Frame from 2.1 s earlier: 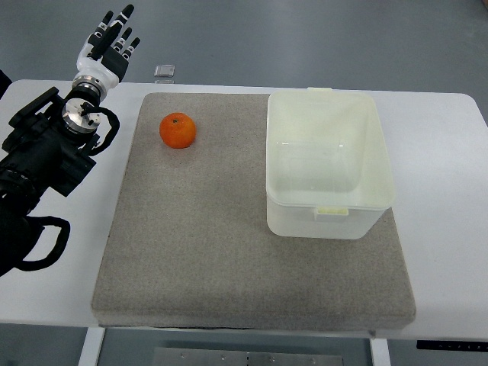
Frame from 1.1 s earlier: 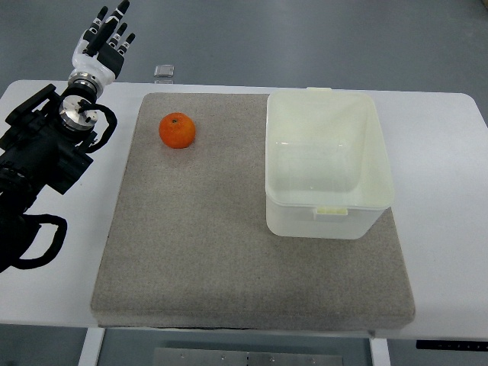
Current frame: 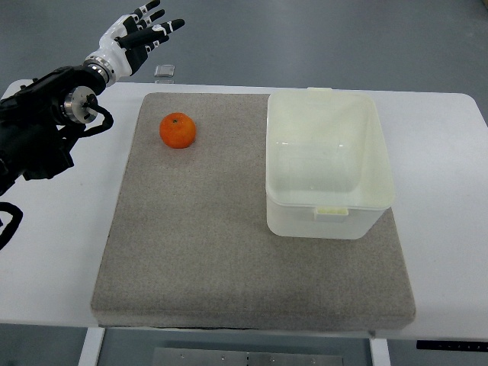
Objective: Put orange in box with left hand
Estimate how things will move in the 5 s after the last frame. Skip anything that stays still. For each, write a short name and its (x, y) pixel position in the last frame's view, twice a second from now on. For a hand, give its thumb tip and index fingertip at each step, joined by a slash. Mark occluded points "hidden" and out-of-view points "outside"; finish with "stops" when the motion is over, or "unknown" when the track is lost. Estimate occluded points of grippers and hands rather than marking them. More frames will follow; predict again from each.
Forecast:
orange: (178, 130) (178, 130) (178, 130) (178, 130) (178, 130) (177, 131) (177, 131) (177, 131) (171, 136) (169, 110) (194, 62)
black and white robot hand: (182, 22)/(158, 2) (204, 81)/(204, 31) (195, 119)/(217, 69) (179, 130)/(213, 90) (171, 144)/(206, 107) (168, 151)/(203, 115) (166, 152)/(201, 116) (164, 158)/(199, 122) (167, 158)/(191, 132) (167, 133)/(190, 104) (193, 88)/(216, 53)

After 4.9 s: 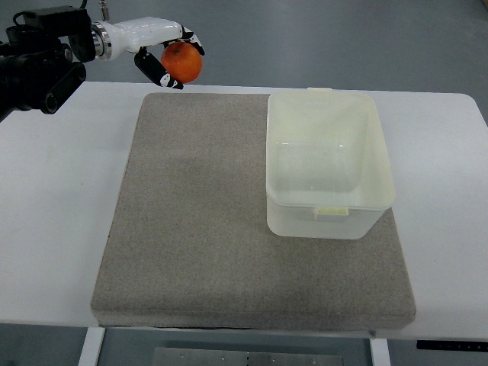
orange: (181, 63) (243, 59) (301, 88) (318, 128) (325, 140) (323, 156) (327, 158) (329, 160) (316, 176) (309, 143) (309, 148)
black and white robot hand: (181, 88)/(203, 54) (239, 87)/(269, 50) (290, 118)/(332, 84) (301, 153)/(349, 132) (307, 164)/(354, 145) (307, 179)/(352, 159) (310, 182)/(355, 161) (313, 184)/(359, 161) (307, 184)/(375, 146) (300, 152)/(366, 109) (255, 117)/(295, 73)

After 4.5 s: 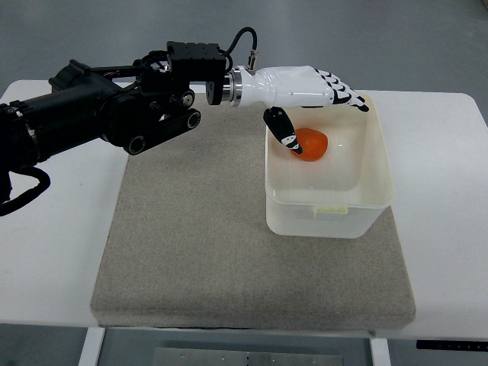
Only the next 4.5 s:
orange: (309, 143) (309, 148) (309, 153) (309, 157) stops
black and white robot hand: (300, 153)/(367, 110) (256, 118)/(296, 73) (212, 83)/(225, 37) (168, 49)/(155, 0) (142, 59)/(120, 9) (140, 40)/(110, 4) (119, 18)/(95, 4) (122, 0)/(92, 0) (126, 4)/(97, 3) (155, 38)/(132, 30)

